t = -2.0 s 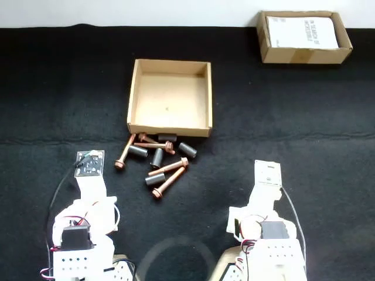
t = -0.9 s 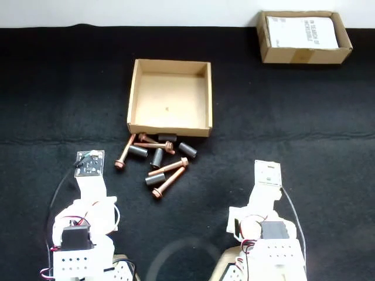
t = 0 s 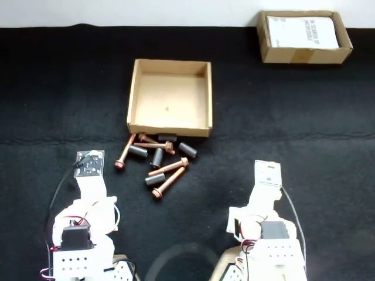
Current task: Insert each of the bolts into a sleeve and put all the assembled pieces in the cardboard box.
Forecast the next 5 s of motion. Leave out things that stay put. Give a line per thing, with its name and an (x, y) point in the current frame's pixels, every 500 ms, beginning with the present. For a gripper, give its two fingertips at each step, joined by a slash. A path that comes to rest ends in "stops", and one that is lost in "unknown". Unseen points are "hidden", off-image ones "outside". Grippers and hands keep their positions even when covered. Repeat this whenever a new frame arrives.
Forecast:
left gripper: (97, 206)/(103, 206) (84, 173)/(91, 172) (75, 175)/(83, 174) (66, 178)/(75, 176) (67, 180)/(92, 174) (71, 182)/(114, 170) (87, 178)/(128, 169) (93, 167)/(127, 158) (96, 168)/(126, 157) stops
right gripper: (245, 212)/(251, 212) (245, 212)/(251, 212) (244, 212)/(250, 212) (242, 212)/(249, 212) (234, 198)/(243, 197) (225, 180)/(237, 177) (206, 151)/(224, 146) (181, 154)/(202, 144) (177, 153)/(197, 142) (177, 152)/(195, 143) (179, 148)/(192, 140)

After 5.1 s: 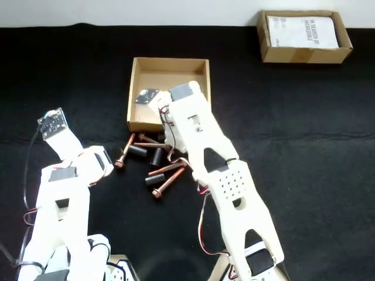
dark grey sleeve: (138, 151) (138, 151) (138, 151) hidden hidden (138, 151) (138, 151) (136, 156) (133, 161) stops
copper bolt: (169, 182) (169, 182) (169, 182) (169, 182) (169, 182) (169, 182) (169, 182) (169, 182) (169, 182) (167, 180) (162, 176)
left gripper: (98, 169)/(123, 156) (100, 172)/(124, 161) (103, 172)/(131, 167) (123, 165)/(158, 174) (145, 162)/(170, 175) (161, 143)/(175, 159) (166, 149)/(179, 169) (164, 151)/(180, 170) (163, 154)/(181, 172) (162, 154)/(176, 167) (161, 157)/(170, 166)
right gripper: (180, 147)/(191, 140) (190, 127)/(201, 121) (228, 121)/(241, 115) (286, 172)/(302, 170) (308, 214)/(322, 215) stops

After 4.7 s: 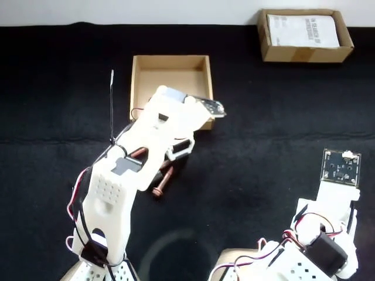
dark grey sleeve: (154, 179) hidden (132, 171) (132, 171) (132, 171) (132, 171) (132, 171) (132, 171) hidden hidden hidden
copper bolt: (166, 165) hidden hidden hidden (186, 148) (182, 152) (176, 158) (171, 163) (176, 166) (189, 177) (188, 177)
copper bolt: (166, 179) (159, 174) (182, 157) (175, 167) (190, 149) (187, 151) (177, 160) (168, 170) (172, 171) (175, 177) (175, 177)
left gripper: (162, 155)/(173, 167) (161, 158)/(167, 165) (179, 147)/(186, 153) (172, 156)/(180, 162) (181, 141)/(191, 146) (179, 142)/(190, 147) (173, 148)/(184, 153) (168, 154)/(179, 159) (174, 157)/(184, 162) (176, 163)/(200, 173) (176, 159)/(199, 170)
right gripper: (310, 211)/(324, 212) (308, 212)/(322, 214) (308, 211)/(322, 213) (310, 210)/(324, 212) (305, 206)/(319, 208) (301, 205)/(315, 206) (297, 204)/(312, 205) (294, 204)/(308, 204) (291, 204)/(305, 203) (288, 204)/(302, 203) (287, 203)/(301, 203)

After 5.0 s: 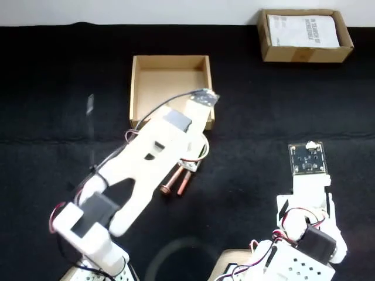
dark grey sleeve: hidden hidden hidden hidden hidden (236, 158) (203, 149) (200, 149) stops
copper bolt: (188, 177) (188, 177) (188, 177) (185, 171) (177, 150) (162, 127) (127, 122) (165, 104) (194, 105) (201, 108) (202, 111)
left gripper: (176, 159)/(199, 170) (180, 162)/(199, 171) (185, 165)/(200, 173) (185, 161)/(195, 166) (176, 145)/(184, 148) (158, 128)/(168, 130) (121, 121)/(135, 122) (158, 104)/(172, 105) (188, 104)/(200, 107) (195, 106)/(208, 109) (197, 110)/(209, 113)
right gripper: (287, 203)/(301, 203) (287, 203)/(301, 203) (287, 203)/(301, 203) (289, 194)/(303, 194) (265, 176)/(281, 176) (225, 157)/(242, 158) (193, 148)/(209, 146) (190, 148)/(206, 146) stops

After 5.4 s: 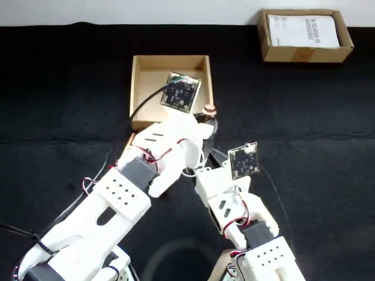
dark grey sleeve: hidden hidden (209, 144) (215, 138) (212, 119) hidden hidden hidden hidden hidden hidden
copper bolt: (208, 117) (207, 132) (210, 140) (216, 135) (212, 116) hidden hidden (163, 91) hidden hidden hidden
left gripper: (203, 115)/(215, 119) (199, 132)/(211, 136) (193, 143)/(204, 148) (164, 141)/(176, 146) (70, 127)/(78, 126) (32, 145)/(39, 144) (42, 166)/(49, 164) (42, 169)/(50, 166) stops
right gripper: (191, 148)/(207, 147) (194, 147)/(209, 145) (200, 143)/(215, 142) (206, 135)/(223, 133) (203, 116)/(217, 111) (196, 92)/(208, 85) (184, 93)/(195, 85) (166, 99)/(176, 91) (163, 105)/(182, 93) (148, 107)/(168, 93) (148, 158)/(166, 143)

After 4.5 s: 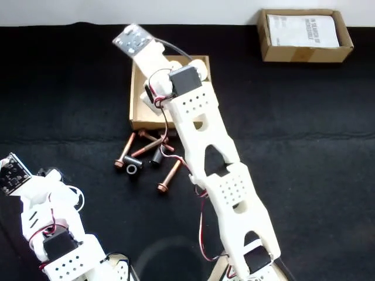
dark grey sleeve: (132, 171) (132, 171) (132, 171) (132, 171) hidden (116, 174) hidden hidden hidden hidden hidden
left gripper: (43, 170)/(51, 168) (43, 170)/(51, 168) (43, 170)/(51, 168) (43, 170)/(51, 168) (43, 170)/(51, 168) (43, 170)/(51, 168) (35, 172)/(45, 169) (30, 174)/(41, 168) (30, 174)/(41, 167) (31, 174)/(42, 167) (36, 174)/(49, 167)
right gripper: (148, 107)/(168, 93) (148, 158)/(166, 143) (145, 175)/(162, 161) (140, 178)/(155, 163) (127, 173)/(142, 158) (118, 174)/(133, 158) (115, 182)/(128, 165) (114, 182)/(123, 167) (110, 179)/(117, 166) (109, 163)/(116, 153) (110, 125)/(121, 115)

